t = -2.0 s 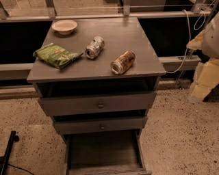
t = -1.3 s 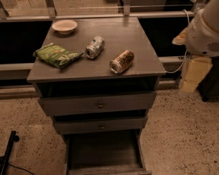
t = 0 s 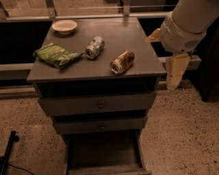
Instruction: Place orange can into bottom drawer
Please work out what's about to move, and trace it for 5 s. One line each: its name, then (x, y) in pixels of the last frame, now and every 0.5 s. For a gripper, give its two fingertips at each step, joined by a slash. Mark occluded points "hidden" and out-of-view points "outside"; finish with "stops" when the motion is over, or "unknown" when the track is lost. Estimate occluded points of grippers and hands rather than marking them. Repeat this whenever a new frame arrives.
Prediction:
orange can: (122, 62) (122, 62) (121, 62) (121, 62) (121, 62) (122, 62) (122, 63) (123, 63) (128, 64) (135, 73) (142, 93)
robot gripper: (145, 41)/(170, 90) (119, 47)/(155, 84) (100, 56)/(140, 82) (94, 58)/(133, 80) (98, 59)/(132, 78) (106, 59)/(135, 74) (115, 59)/(137, 71) (116, 60)/(131, 71) (120, 60)/(135, 73) (127, 67)/(141, 83) (134, 87)/(147, 103)

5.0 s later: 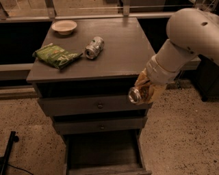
orange can: (142, 93) (137, 100) (126, 124) (122, 149) (120, 155) (117, 152) (114, 151) (110, 154) (110, 157) (108, 158) (105, 158)
robot gripper: (134, 87)/(147, 103) (130, 94)/(141, 110) (122, 117)/(128, 134) (118, 140)/(122, 158) (117, 146)/(119, 164) (115, 144)/(117, 161) (112, 145)/(113, 159) (109, 148)/(111, 161) (109, 151)/(110, 164) (110, 148)/(110, 166) (111, 145)/(111, 168)

